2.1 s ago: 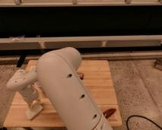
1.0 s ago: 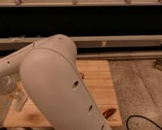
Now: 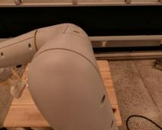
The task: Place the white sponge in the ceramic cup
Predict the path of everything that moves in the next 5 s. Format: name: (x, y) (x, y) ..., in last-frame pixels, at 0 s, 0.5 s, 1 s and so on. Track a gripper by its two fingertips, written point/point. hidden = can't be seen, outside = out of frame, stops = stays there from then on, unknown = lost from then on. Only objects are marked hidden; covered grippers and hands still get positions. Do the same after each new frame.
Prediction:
white sponge: (18, 90) (24, 88) (32, 87) (34, 88) (34, 88) (34, 89) (36, 89) (39, 87) (41, 85) (43, 84) (43, 84)
robot's right gripper: (16, 82)/(18, 81) (21, 81)/(22, 80) (31, 79)/(32, 78) (34, 80)/(35, 79) (34, 81)/(35, 80) (33, 82)/(34, 81) (35, 83)/(36, 82) (38, 81)/(39, 80) (40, 79)/(42, 78) (44, 78)/(45, 77) (45, 78)/(46, 77)

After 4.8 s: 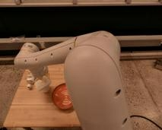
white sponge: (43, 84) (43, 84) (43, 84) (43, 84) (43, 84) (43, 83) (43, 83) (44, 85) (47, 87) (47, 92) (43, 98)
white cup: (43, 83) (43, 83) (43, 83) (43, 83) (43, 83) (43, 83) (43, 83) (40, 83) (36, 83) (33, 82) (32, 81)
small white bottle: (31, 77) (31, 77) (31, 77) (31, 77) (31, 77) (31, 77) (31, 77) (31, 76) (29, 75) (29, 74) (28, 74)
robot's right gripper: (44, 78)/(45, 77) (45, 78)/(46, 77) (45, 78)/(46, 78) (46, 78)/(47, 77) (46, 78)/(47, 78) (43, 81)/(51, 76) (41, 82)/(53, 75) (39, 83)/(55, 73) (42, 81)/(54, 74) (43, 79)/(57, 70) (42, 77)/(60, 66)

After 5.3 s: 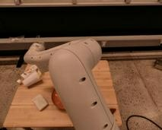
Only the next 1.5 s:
robot's right gripper: (41, 78)/(58, 67) (40, 80)/(57, 68) (39, 81)/(56, 68) (38, 82)/(54, 69)

